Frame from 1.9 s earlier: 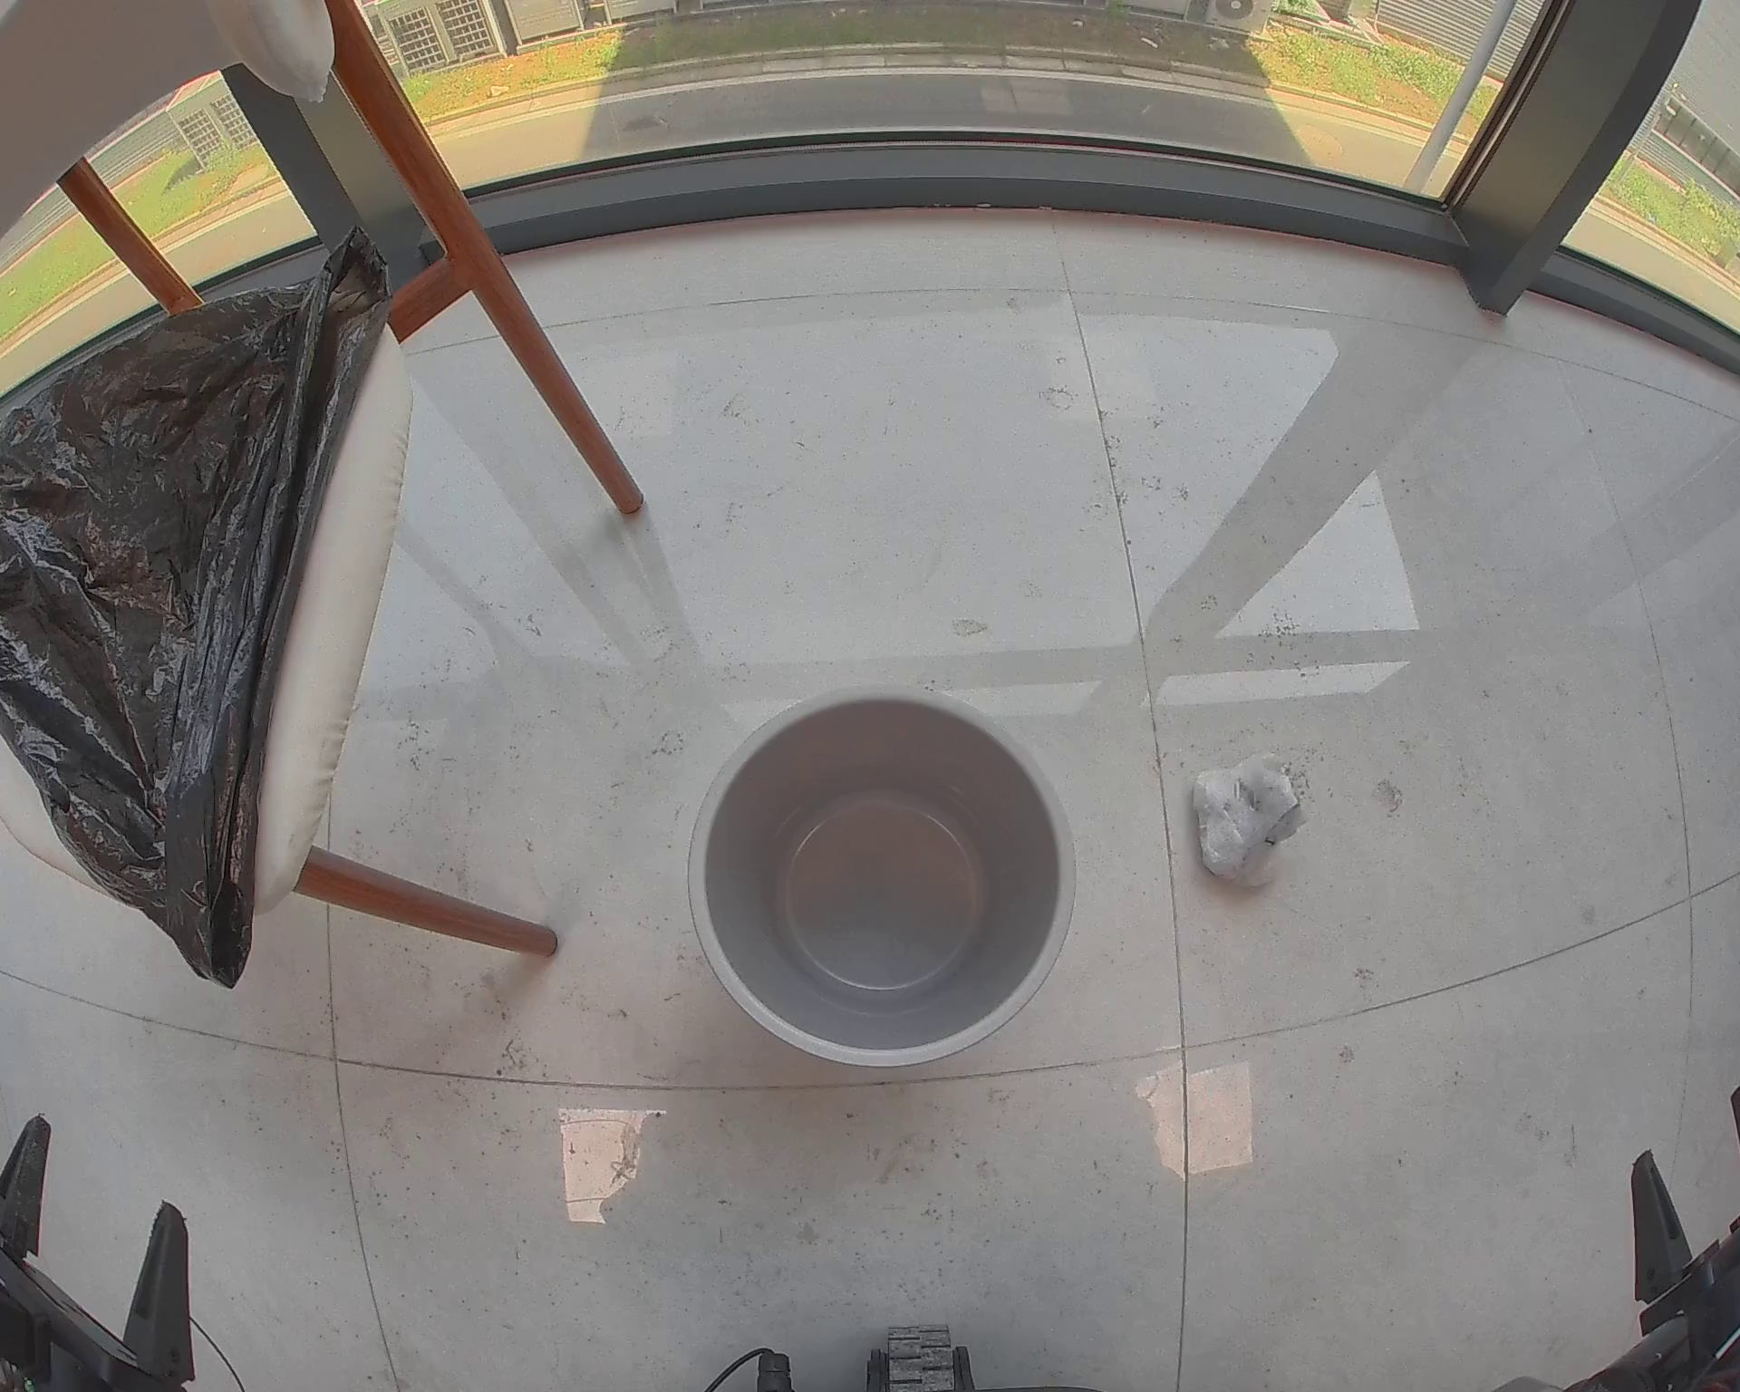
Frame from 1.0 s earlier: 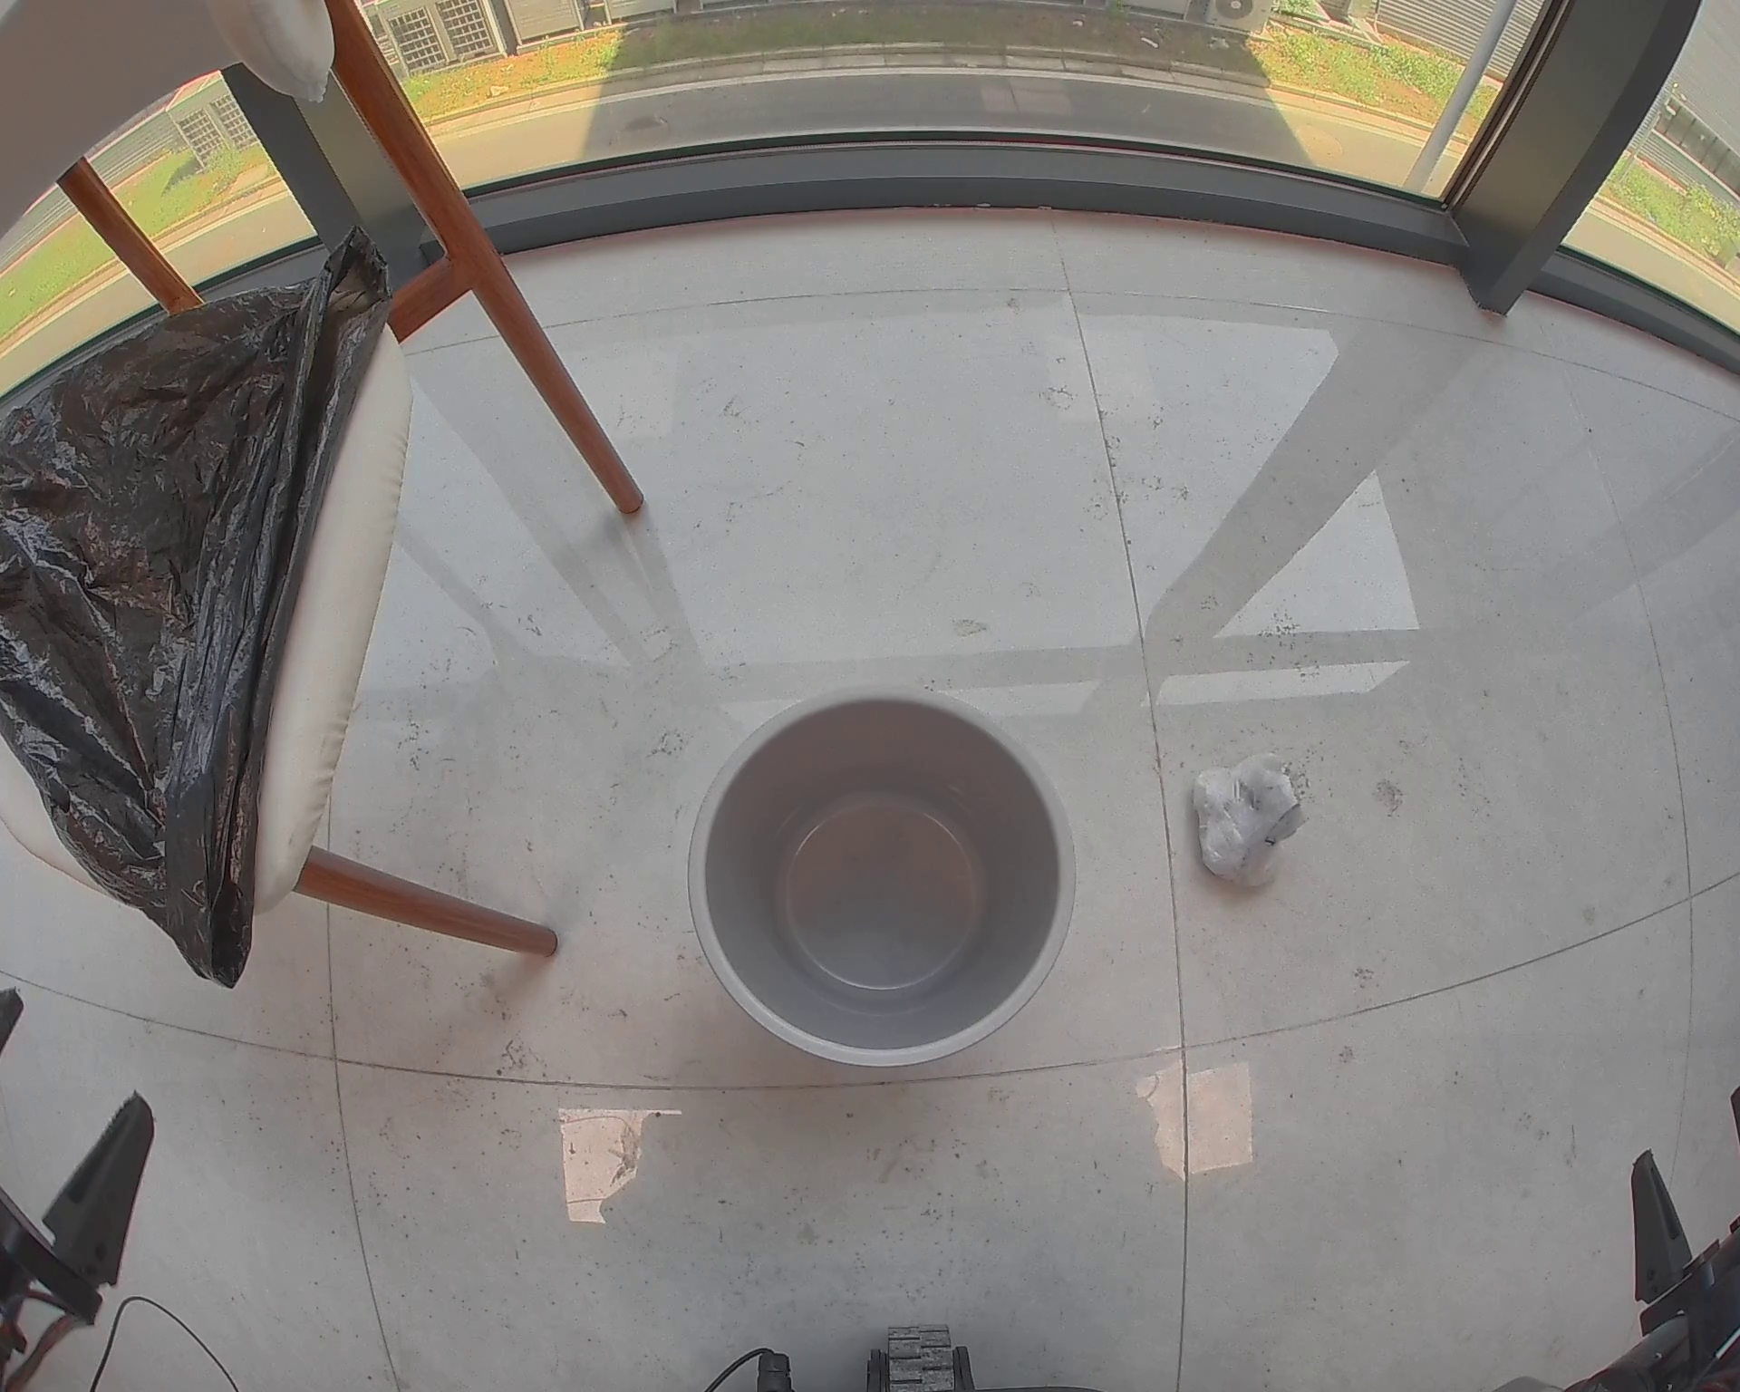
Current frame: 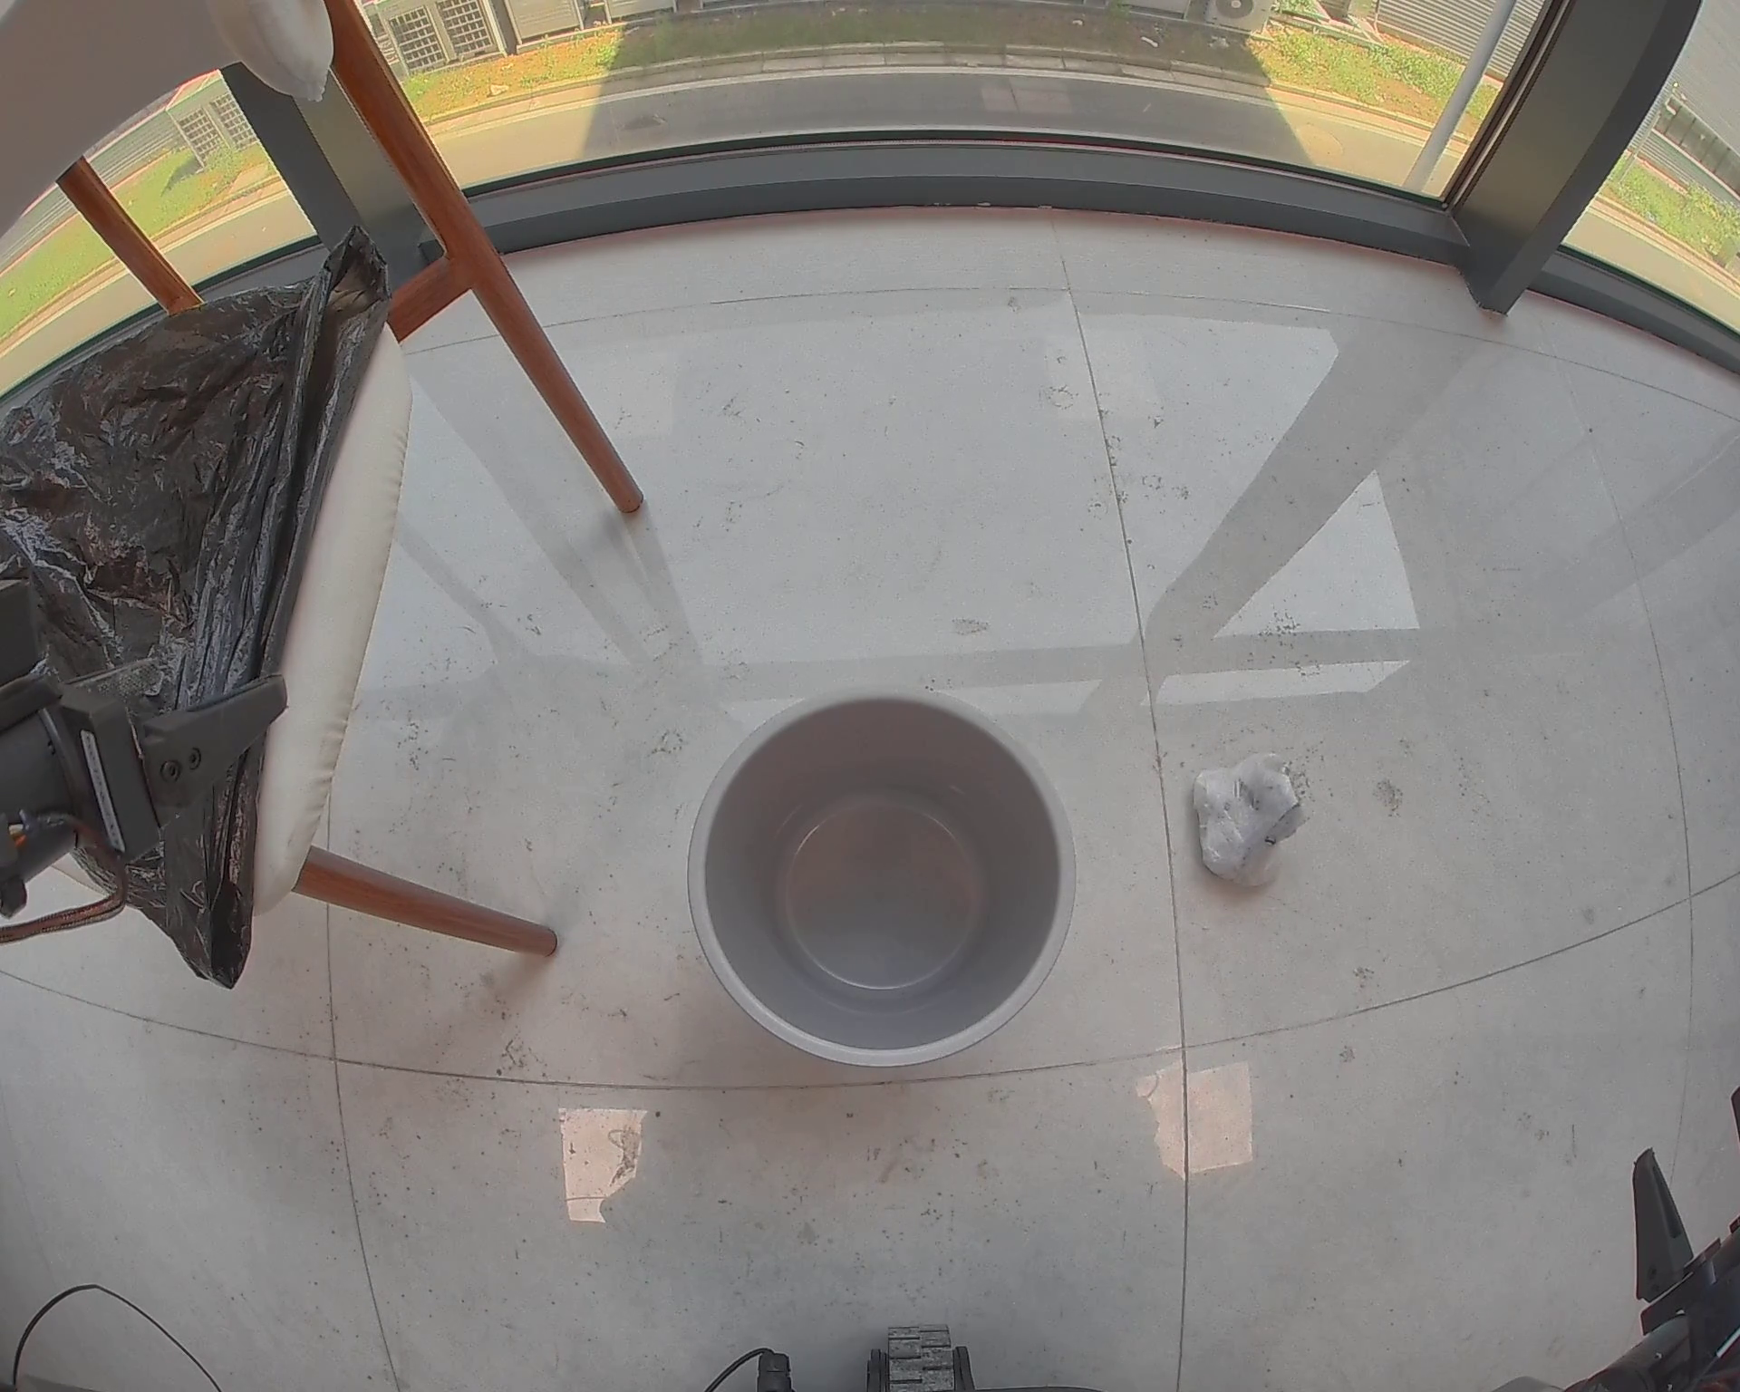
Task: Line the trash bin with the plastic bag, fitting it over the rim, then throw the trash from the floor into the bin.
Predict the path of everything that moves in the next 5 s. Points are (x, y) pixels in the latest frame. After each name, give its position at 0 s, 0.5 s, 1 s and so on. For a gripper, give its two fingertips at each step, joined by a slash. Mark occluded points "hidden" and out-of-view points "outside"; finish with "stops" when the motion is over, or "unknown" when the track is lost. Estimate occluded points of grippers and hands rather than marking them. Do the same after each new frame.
black plastic bag: (169, 585) (169, 585) (169, 585) (174, 587) (193, 599) (230, 604) (320, 633) (454, 722) (649, 876) (922, 998) (968, 1041)
robot's left gripper: (151, 673)/(273, 688) (199, 573)/(327, 571) (227, 553)/(355, 546) (287, 560)/(296, 559) (293, 536)/(300, 535) (329, 494)/(334, 489) (453, 515)/(457, 508) (597, 670)/(600, 662) (770, 1111)/(776, 1118) (920, 1235)/(931, 1246) (933, 1213)/(943, 1226)

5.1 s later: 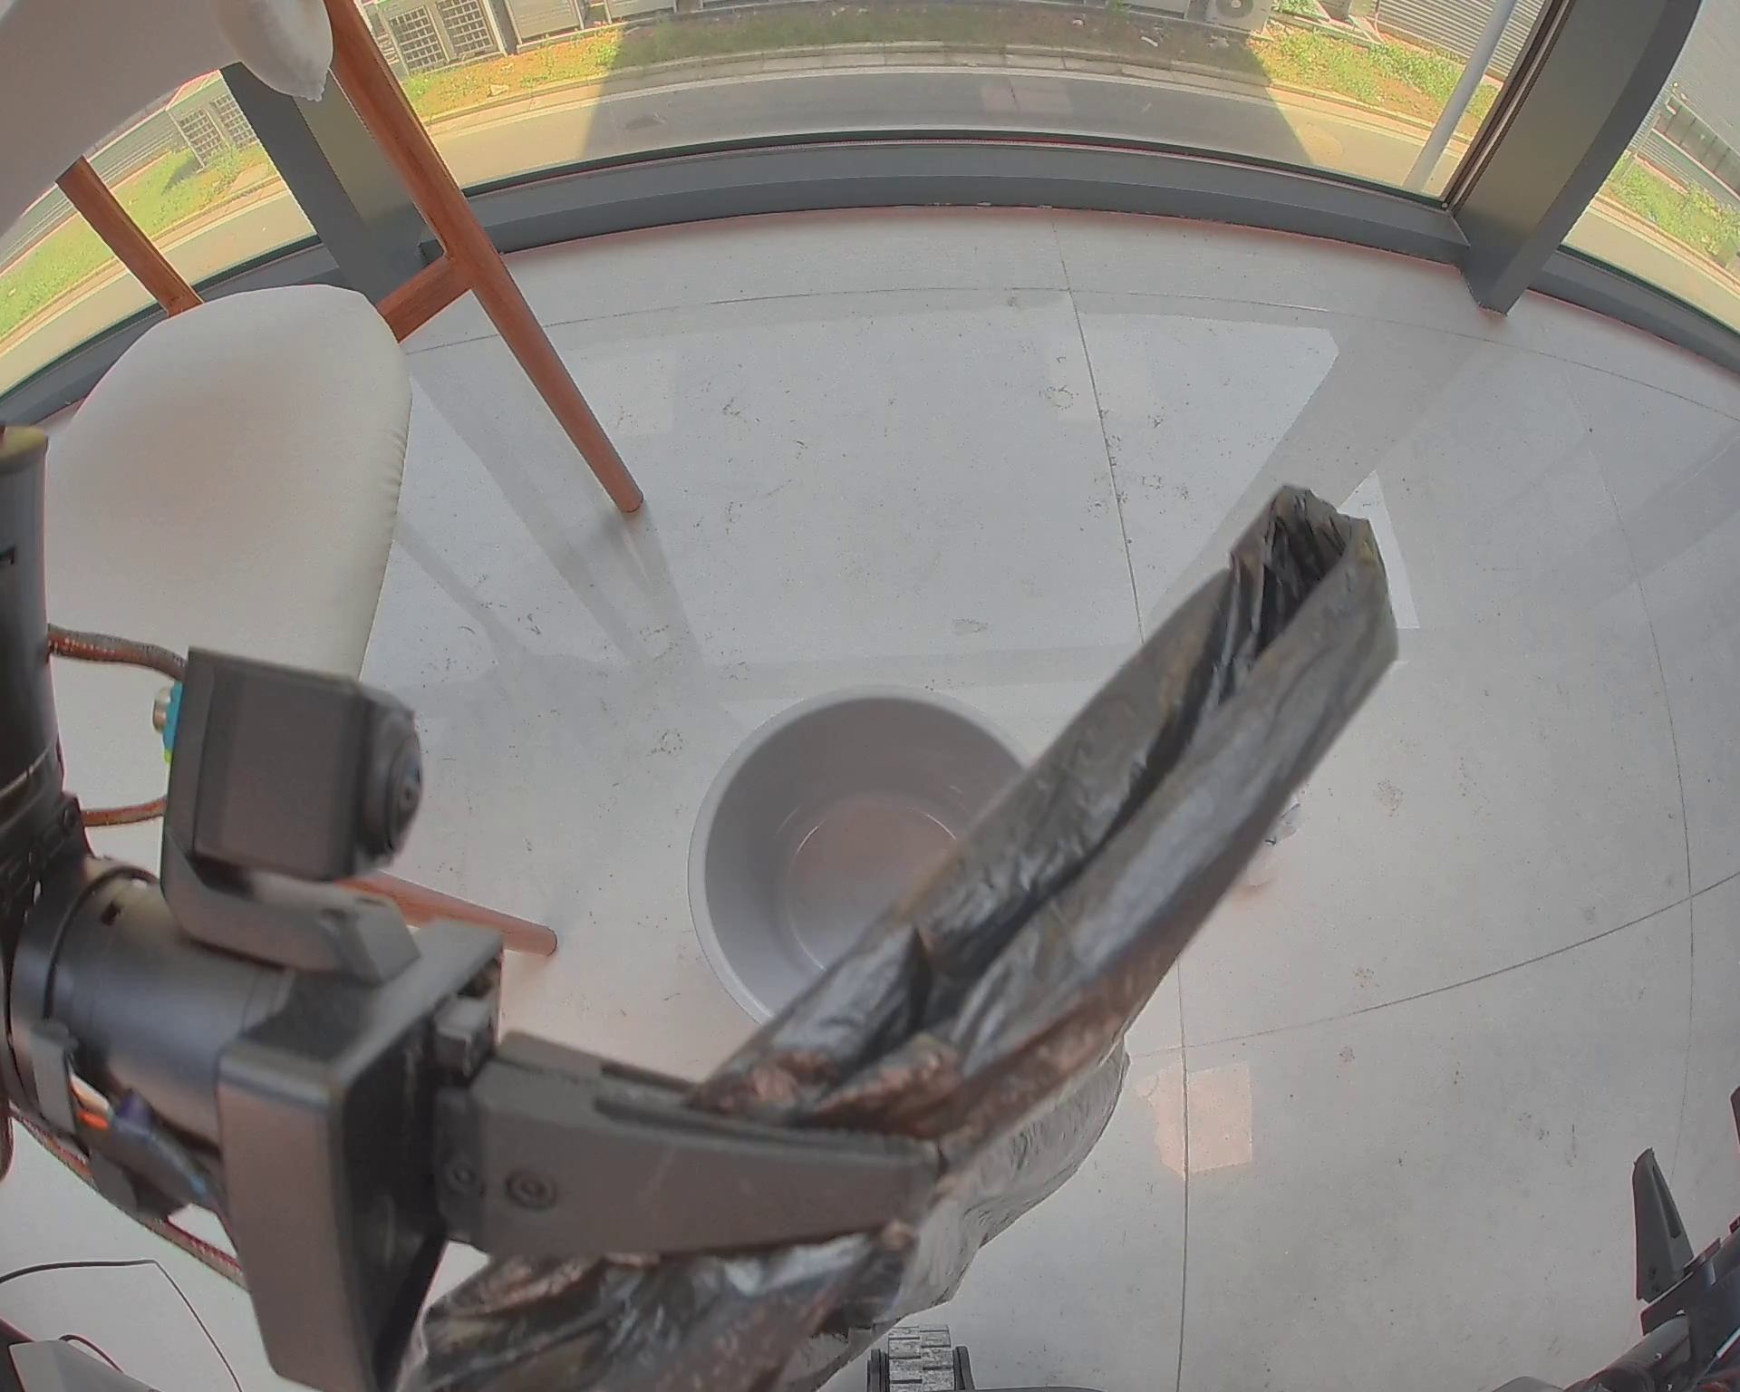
black plastic bag: (965, 1047) (829, 856) (794, 843) (843, 870) (911, 856) (922, 893) (888, 904) (874, 893) (872, 882) (868, 873) (864, 866)
robot's left gripper: (915, 1161)/(925, 1173) (877, 811)/(886, 816) (841, 841)/(849, 849) (879, 926)/(887, 935) (884, 932)/(887, 944) (833, 961)/(830, 974) (787, 941)/(785, 954) (767, 927)/(765, 939) (768, 912)/(767, 925) (777, 921)/(776, 933) (783, 920)/(781, 932)
robot's right gripper: (1644, 1160)/(1735, 1101) (1644, 1160)/(1734, 1101) (1644, 1160)/(1734, 1101) (1644, 1160)/(1734, 1101) (1644, 1160)/(1734, 1101) (1640, 1164)/(1734, 1100) (1738, 1056)/outside (1530, 931)/(1560, 910) (1196, 980)/(1305, 954) (1145, 910)/(1263, 880) (1165, 882)/(1178, 879)

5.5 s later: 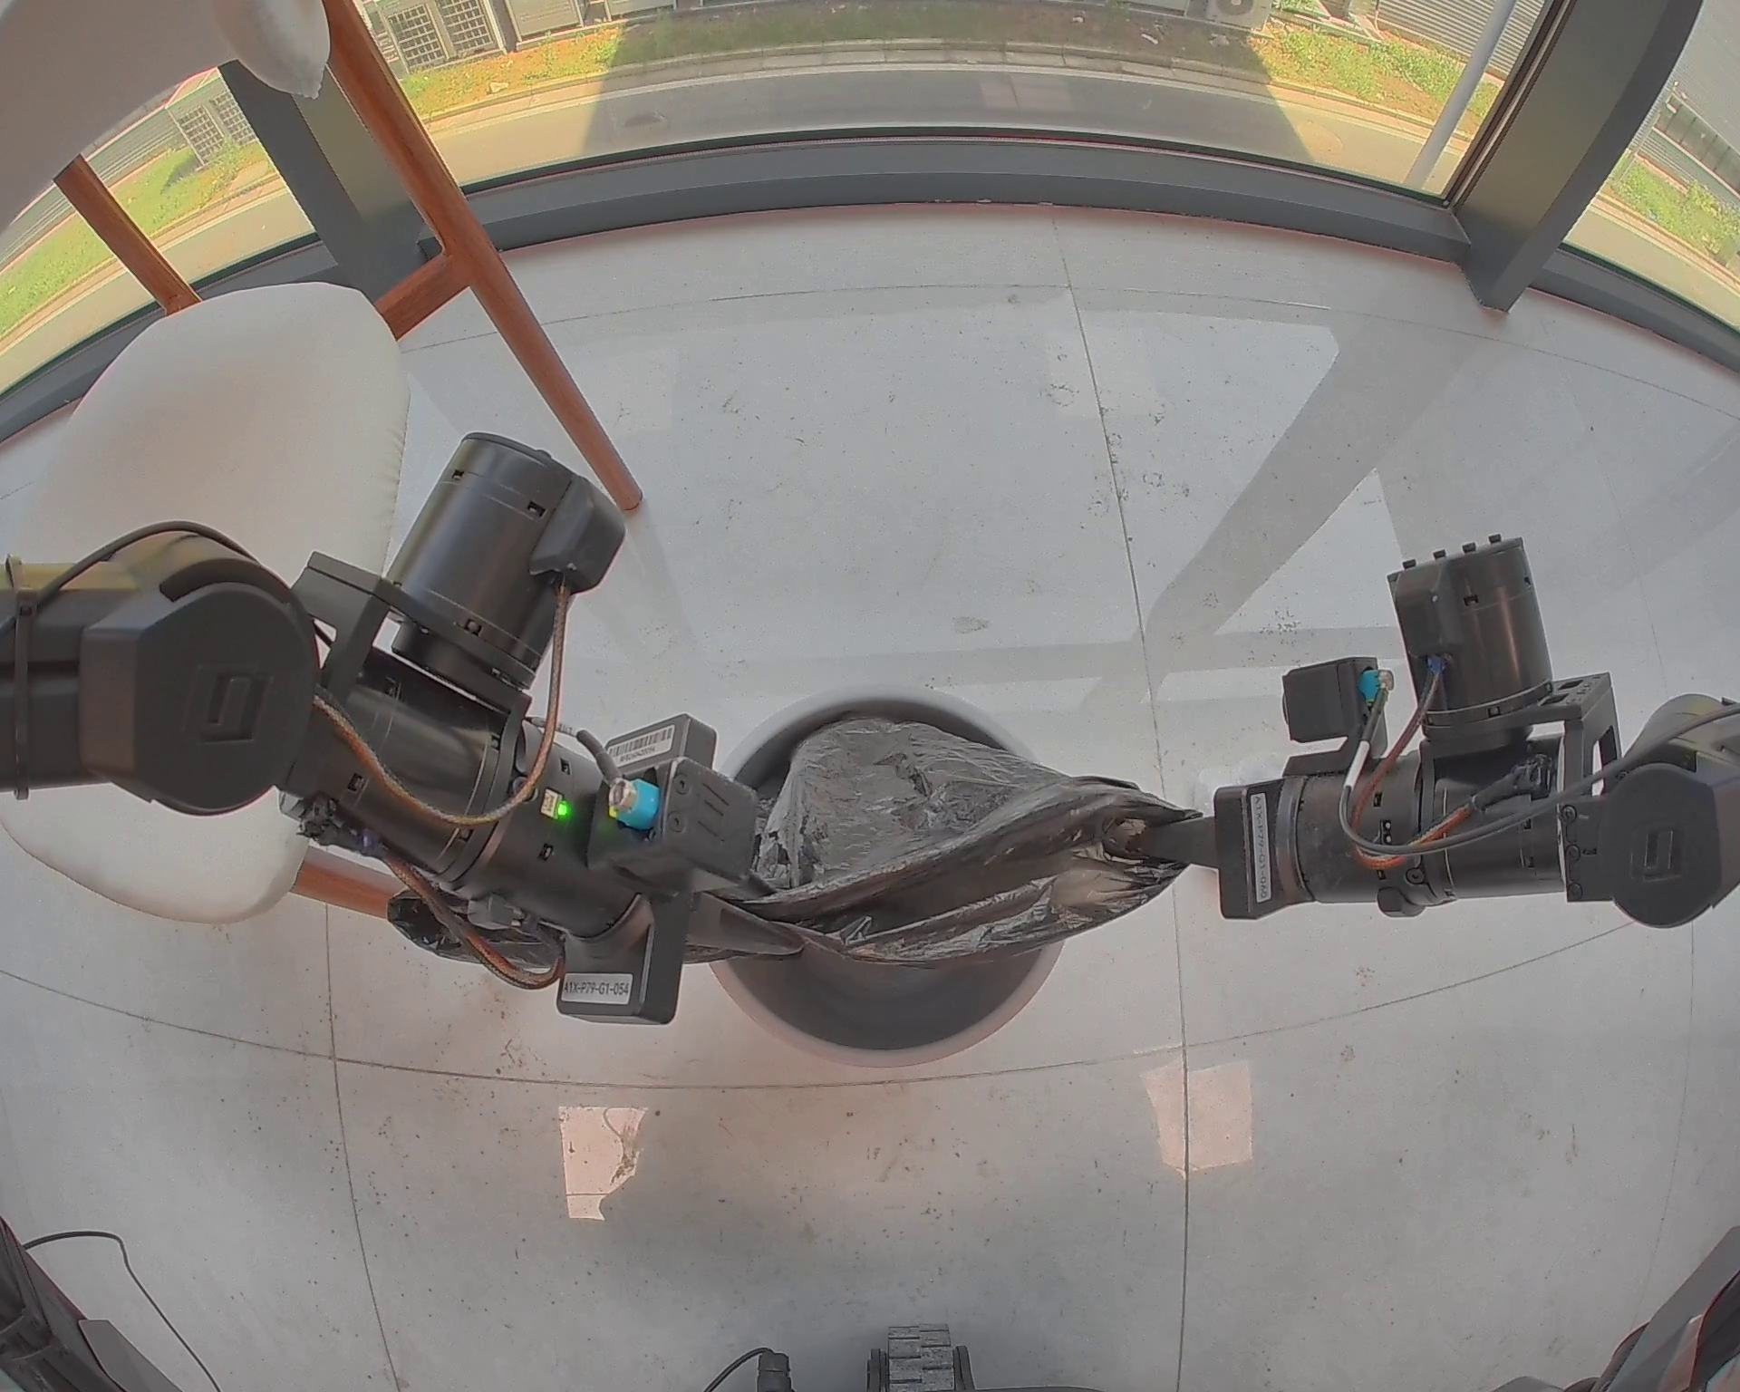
black plastic bag: (859, 859) (859, 870) (859, 862) (857, 864) (860, 872) (868, 880) (874, 881) (878, 875) (875, 802) (886, 772) (891, 776)
robot's left gripper: (791, 923)/(789, 935) (799, 918)/(798, 930) (799, 918)/(798, 930) (803, 919)/(802, 931) (815, 865)/(814, 926) (806, 811)/(827, 1015) (831, 843)/(851, 1030) (861, 871)/(863, 878) (868, 664)/(872, 670) (895, 614)/(901, 624) (839, 528)/(915, 670)
robot's right gripper: (1151, 845)/(1157, 844) (1088, 858)/(1205, 822) (1110, 819)/(1157, 806) (1111, 838)/(1118, 836) (1117, 836)/(1124, 834) (1137, 823)/(1144, 821) (1134, 823)/(1141, 821) (1127, 813)/(1134, 811) (1129, 783)/(1136, 781) (1132, 716)/(1139, 715) (1135, 752)/(1141, 751)

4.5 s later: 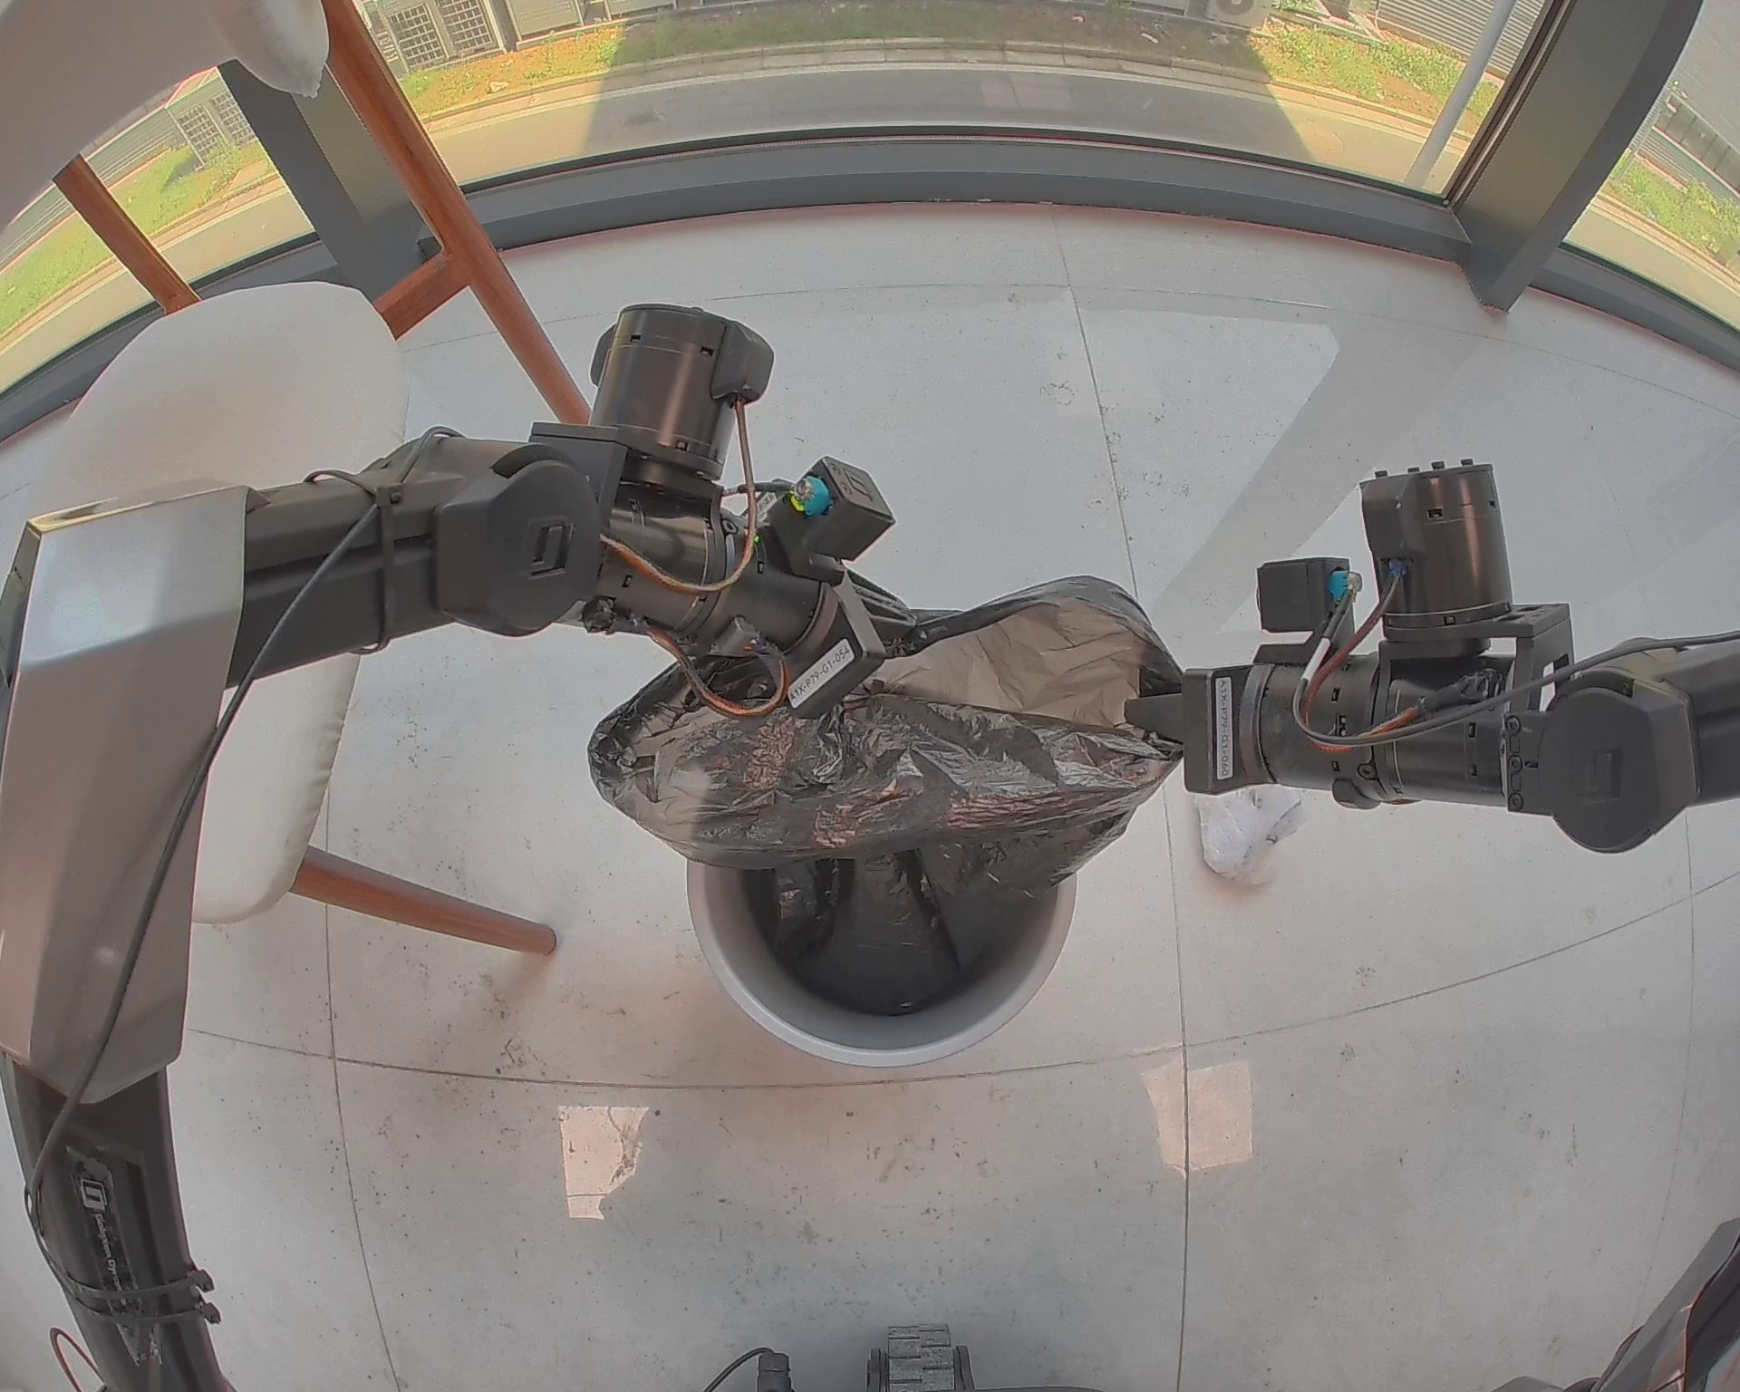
black plastic bag: (886, 772) (891, 776) (896, 779) (900, 776) (900, 769) (900, 769) (903, 769) (898, 785) (891, 815) (884, 847) (877, 880)
robot's left gripper: (895, 614)/(901, 624) (839, 528)/(915, 670) (805, 670)/(835, 849) (826, 699)/(826, 883) (850, 727)/(851, 900) (860, 744)/(861, 906) (860, 840)/(860, 847) (904, 894)/(904, 902) (924, 865)/(924, 873) (914, 942)/(914, 950) (921, 1078)/(920, 1086)
robot's right gripper: (1132, 716)/(1139, 715) (1135, 752)/(1141, 751) (1135, 753)/(1142, 751) (1140, 717)/(1147, 716) (1138, 717)/(1145, 716) (1136, 716)/(1142, 715) (1138, 711)/(1144, 710) (1153, 763)/(1159, 762) (1098, 684)/(1204, 685) (1134, 694)/(1242, 706) (1155, 720)/(1261, 730)

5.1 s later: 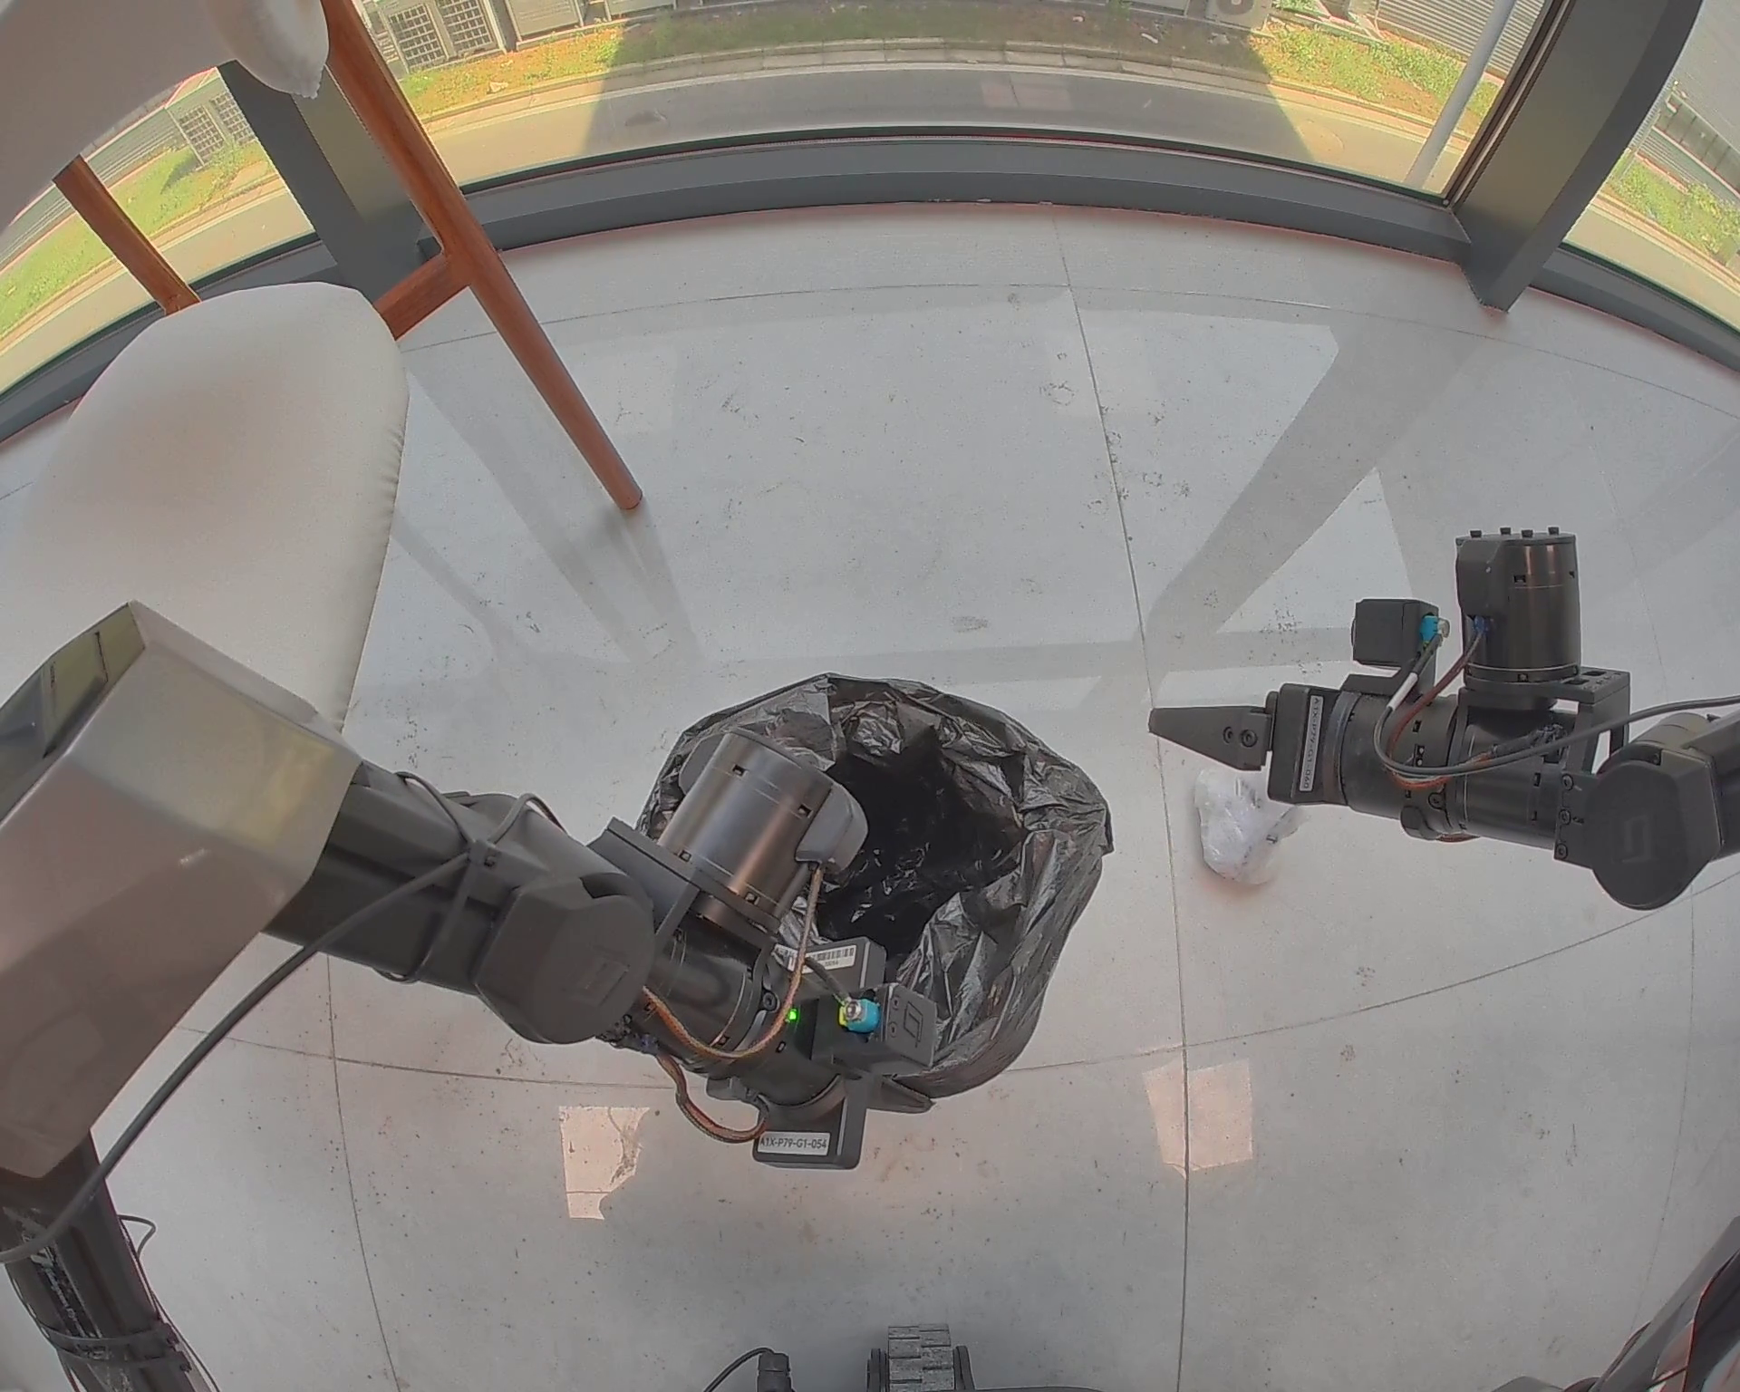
black plastic bag: (875, 886) (859, 908) (851, 905) (851, 904) (854, 897) (854, 897) (854, 897) (854, 897) (854, 897) (849, 902) (845, 912)
robot's left gripper: (919, 1090)/(919, 1097) (941, 1125)/(940, 1132) (967, 1082)/(954, 1185) (977, 1106)/(972, 1270) (924, 1017)/(975, 1174) (810, 1030)/(961, 1090) (753, 1100)/(920, 1043) (754, 1115)/(899, 1025) (747, 1108)/(884, 1021) (811, 1081)/(820, 1075) (788, 1131)/(794, 1128)
robot's right gripper: (1156, 725)/(1262, 734) (1158, 737)/(1265, 744) (1156, 754)/(1263, 759) (1111, 875)/(1225, 862) (1082, 904)/(1199, 885) (1089, 901)/(1205, 883) (1097, 906)/(1212, 889) stops

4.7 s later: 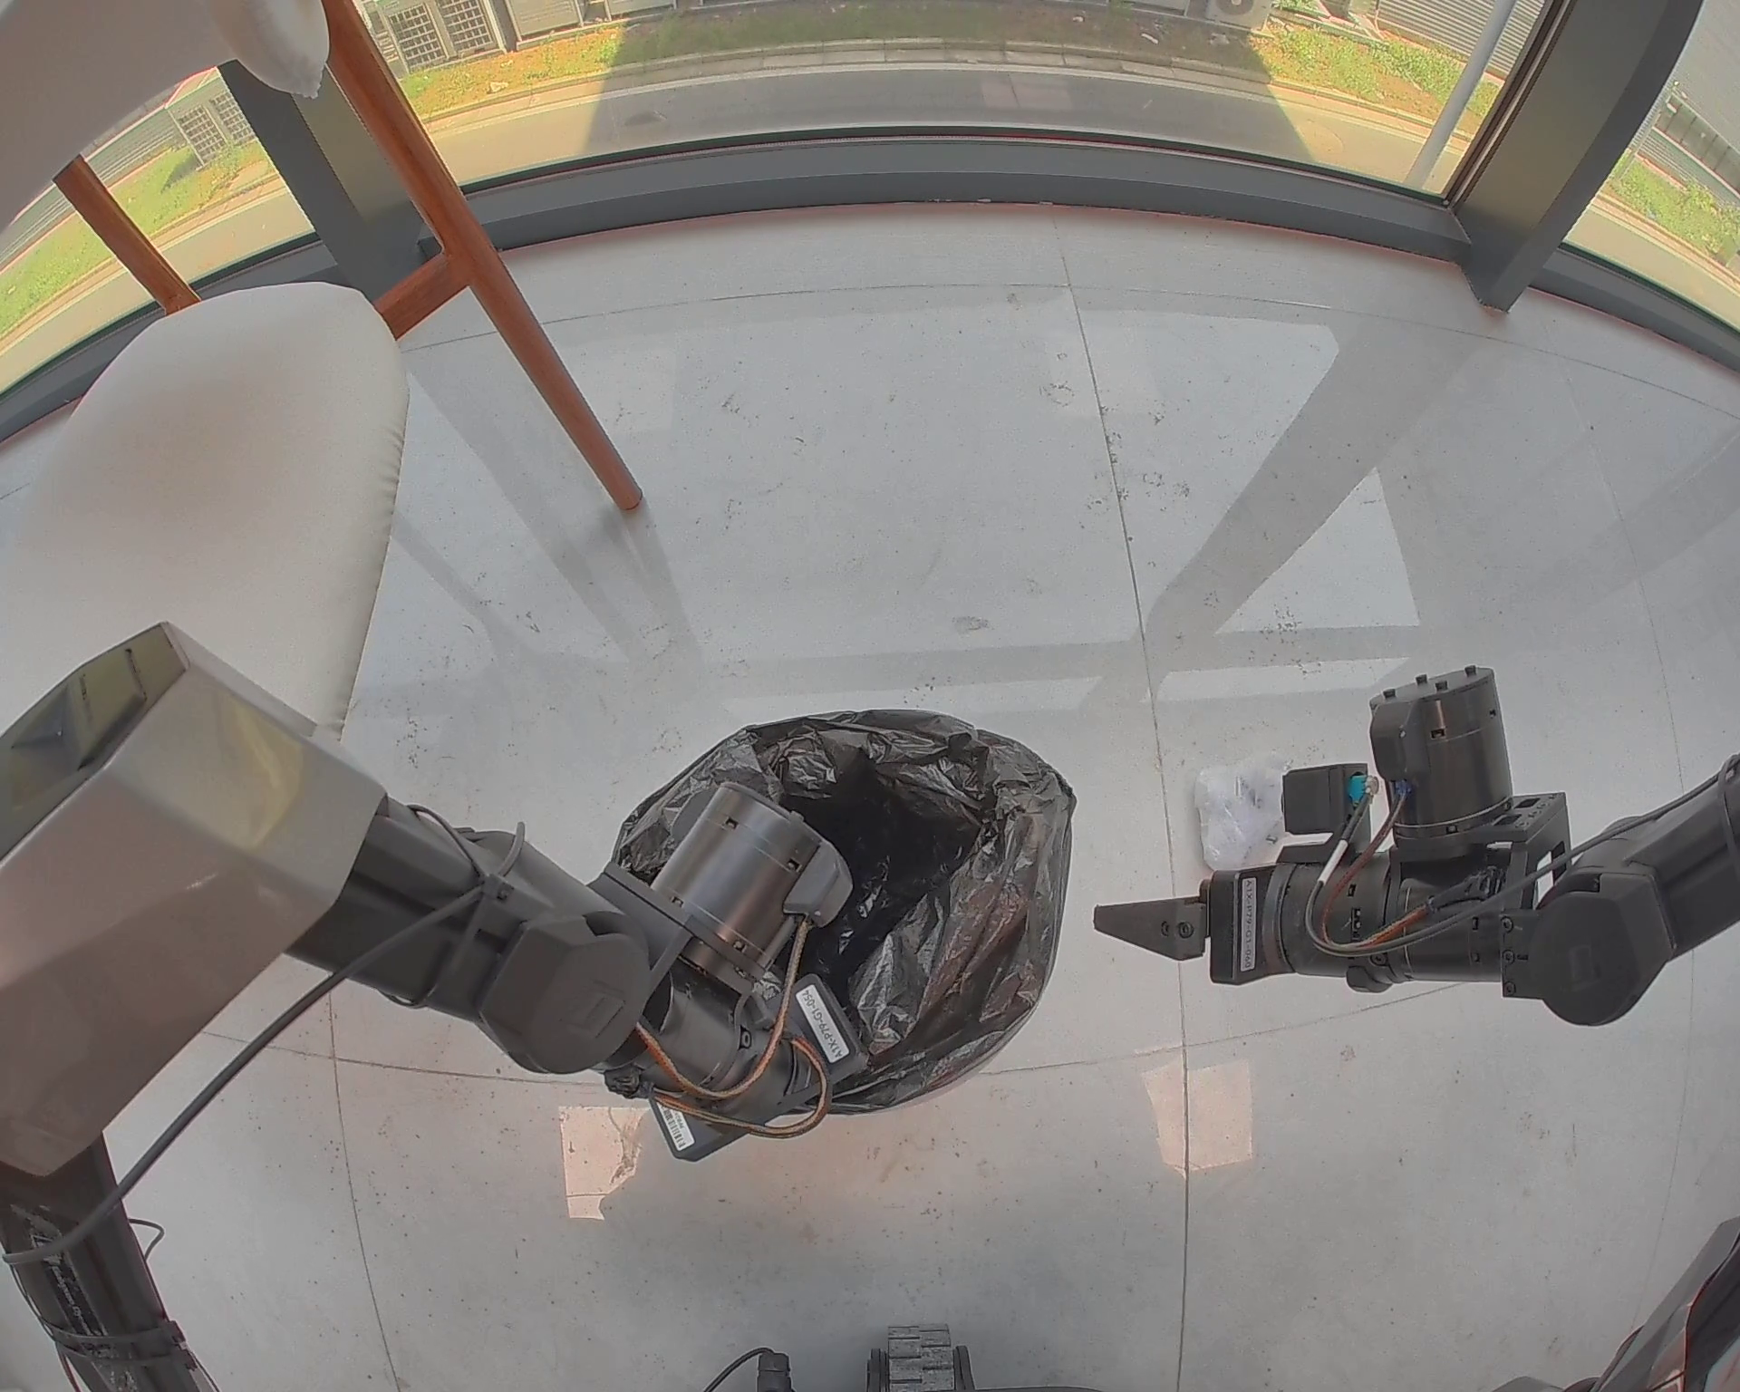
crumpled white plastic trash: (1245, 821) (1245, 821) (1245, 821) (1245, 821) (1245, 821) (1245, 821) (1245, 821) (1240, 819) (1257, 773) (1294, 647) (1156, 707)
robot's left gripper: (807, 1098)/(813, 1095) (791, 1130)/(797, 1126) (781, 1201)/(929, 1138) (774, 1152)/(928, 1069) (639, 952)/(785, 805) (402, 725)/(558, 623) (219, 510)/(344, 416) (191, 503)/(312, 405) (190, 510)/(311, 415) (186, 518)/(309, 435) (177, 501)/(299, 420)
robot's right gripper: (1102, 921)/(1216, 904) (1101, 921)/(1215, 904) (1091, 934)/(1207, 915) (1098, 905)/(1211, 896) (1254, 844)/(1353, 851) (1272, 814)/(1364, 826) (1252, 779)/(1339, 793) (1239, 800)/(1296, 809) (1270, 798)/(1276, 799) (1318, 642)/(1325, 645) (1188, 695)/(1196, 697)

